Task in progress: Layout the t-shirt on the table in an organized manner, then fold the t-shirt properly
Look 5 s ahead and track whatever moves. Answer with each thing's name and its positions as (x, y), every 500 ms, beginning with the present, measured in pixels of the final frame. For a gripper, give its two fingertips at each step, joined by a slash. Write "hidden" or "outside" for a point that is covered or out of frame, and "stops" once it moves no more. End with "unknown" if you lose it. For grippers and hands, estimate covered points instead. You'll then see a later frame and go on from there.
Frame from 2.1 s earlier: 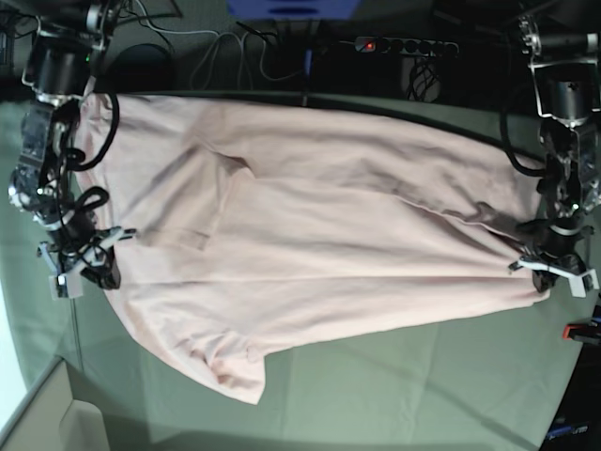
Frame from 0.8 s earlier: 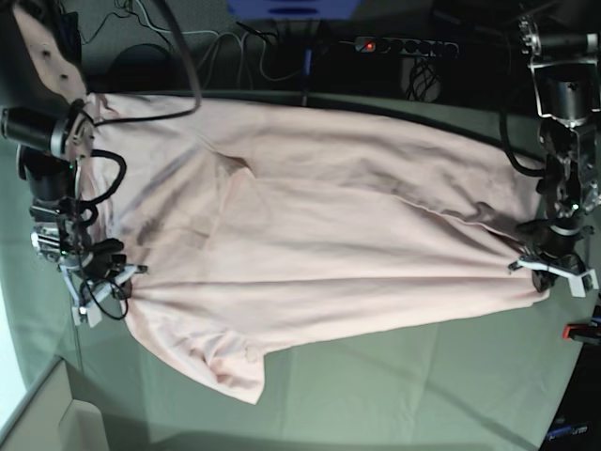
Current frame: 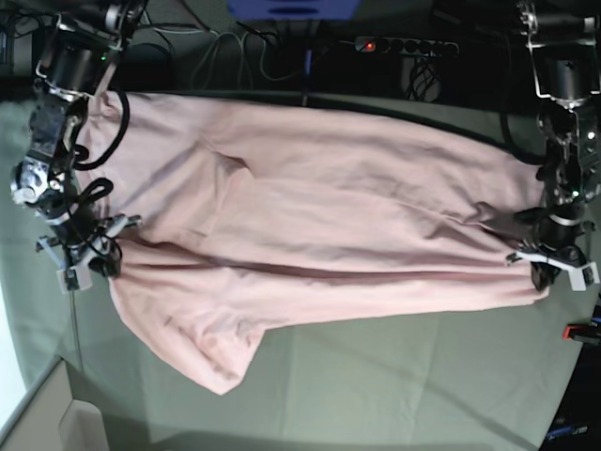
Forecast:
pink t-shirt: (288, 222) (288, 210) (286, 200) stops
robot's left gripper: (540, 284)/(539, 284) (547, 251)/(545, 251) (551, 242)/(550, 242) (550, 209)/(535, 216) (565, 276)/(549, 286) (535, 265)/(517, 273) (536, 260)/(519, 267) (539, 255)/(521, 262) (532, 256)/(530, 257) (535, 268)/(534, 269) (533, 266)/(532, 266)
robot's right gripper: (116, 270)/(114, 270) (111, 218)/(110, 219) (116, 189)/(114, 190) (110, 190)/(85, 197) (117, 238)/(88, 244) (124, 233)/(97, 239) (125, 237)/(97, 242) (125, 237)/(97, 242) (124, 243)/(96, 248) (146, 274)/(121, 276) (143, 260)/(119, 262)

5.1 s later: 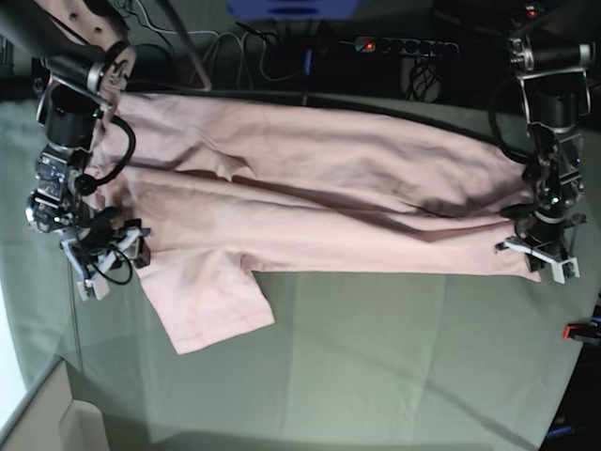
pink t-shirt: (287, 199) (287, 199) (296, 216) (305, 232) (303, 220) (297, 194) (294, 183) (293, 178) stops
robot's left gripper: (533, 266)/(532, 267) (533, 266)/(532, 266) (539, 311)/(537, 312) (528, 358)/(527, 359) (531, 336)/(529, 337) (548, 269)/(547, 269) (555, 221)/(554, 222) (553, 218)/(552, 218) (544, 210)/(542, 211) (541, 205)/(540, 206) (543, 202)/(530, 208)
robot's right gripper: (145, 258)/(121, 259) (145, 254)/(145, 254) (99, 318)/(98, 318) (95, 338)/(95, 338) (113, 294)/(112, 294) (100, 214)/(99, 214) (119, 166)/(118, 166) (125, 154)/(125, 154) (125, 142)/(124, 142) (124, 133)/(123, 133) (133, 130)/(115, 133)

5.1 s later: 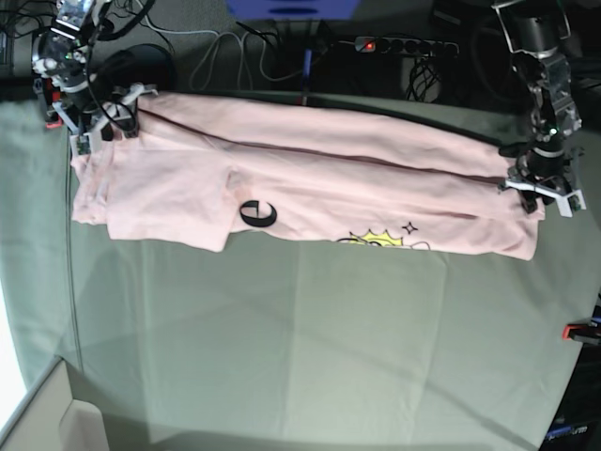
robot's left gripper: (542, 202)/(527, 208) (540, 202)/(524, 209) (539, 202)/(524, 209) (539, 202)/(524, 209) (539, 202)/(523, 209) (539, 202)/(524, 209) (539, 202)/(524, 209) (539, 202)/(524, 209) (539, 202)/(524, 209) (539, 202)/(524, 209) (553, 210)/(520, 224)
robot's right gripper: (132, 130)/(110, 133) (75, 170)/(49, 168) (124, 242)/(94, 245) (130, 225)/(114, 227) (105, 236)/(103, 236) (110, 215)/(107, 216) (114, 251)/(112, 251) (124, 244)/(105, 246) (110, 253)/(109, 253) (80, 207)/(78, 207) (100, 170)/(95, 170)

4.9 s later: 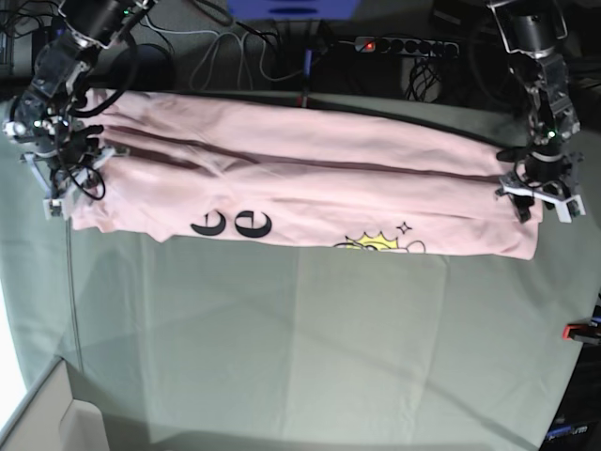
pink t-shirt: (293, 175) (293, 175) (293, 175) (283, 175) (266, 175) (250, 174) (240, 174) stops
robot's left gripper: (547, 207)/(521, 219) (561, 207)/(518, 226) (545, 200)/(502, 214) (521, 210)/(518, 211) (489, 242)/(484, 243) (322, 209)/(316, 206) (273, 201)/(267, 197) (284, 201)/(253, 183) (330, 212)/(321, 208) (248, 150)/(247, 149) (355, 212)/(354, 211)
robot's right gripper: (95, 177)/(93, 177) (107, 160)/(91, 160) (107, 160)/(91, 160) (106, 161)/(90, 161) (106, 162)/(90, 162) (106, 162)/(90, 162) (106, 160)/(90, 160) (106, 160)/(90, 160) (106, 161)/(91, 161) (97, 167)/(81, 167) (93, 174)/(59, 168)

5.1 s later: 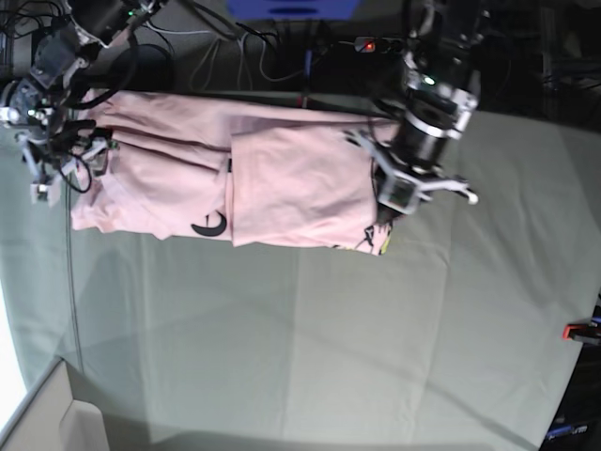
pink t-shirt: (239, 173) (239, 173) (238, 173) (254, 177) (287, 183) (310, 188) (315, 188) (321, 181) stops
robot's left gripper: (388, 221)/(386, 221) (482, 236)/(480, 236) (504, 238)/(503, 238) (536, 222)/(535, 222) (590, 210)/(589, 210) outside outside (597, 200)/(596, 200) (588, 204)/(587, 204) (572, 207)/(571, 207) (564, 195)/(546, 202)
robot's right gripper: (103, 166)/(69, 160) (111, 163)/(78, 157) (103, 162)/(99, 161) (111, 197)/(107, 197) (266, 209)/(262, 212) (343, 211)/(340, 214) (367, 211)/(365, 214) (403, 187)/(392, 212) (323, 253)/(315, 261) (309, 207)/(308, 208) (274, 231)/(272, 232)

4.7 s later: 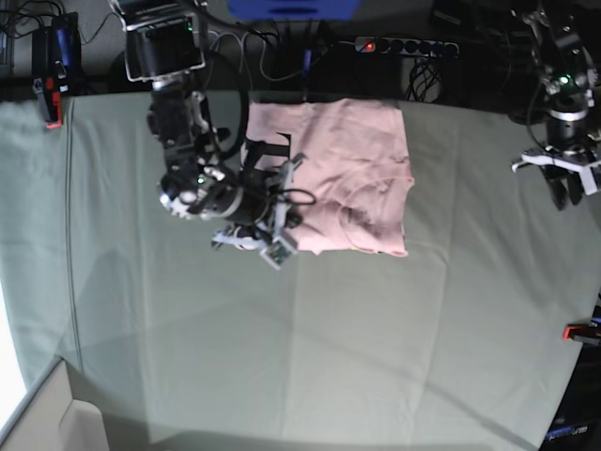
pink t-shirt: (325, 178) (325, 178) (325, 178) (325, 178) (317, 179) (296, 183) (266, 208) (249, 223) stops
robot's left gripper: (572, 201)/(560, 205) (520, 190)/(499, 195) (472, 195)/(421, 204) (421, 178)/(379, 186) (398, 181)/(383, 184) (374, 201)/(369, 200) (308, 271)/(304, 267) (246, 286)/(244, 281) (257, 302)/(240, 267) (363, 384)/(320, 362) (538, 160)/(538, 160)
robot's right gripper: (293, 218)/(292, 219) (254, 255)/(252, 256) (219, 244)/(217, 245) (197, 234)/(196, 235) (192, 229)/(191, 229) (134, 230)/(132, 231) (42, 199)/(41, 199) (12, 120)/(11, 119) (15, 106)/(14, 106) (36, 52)/(35, 51) (100, 6)/(99, 5)

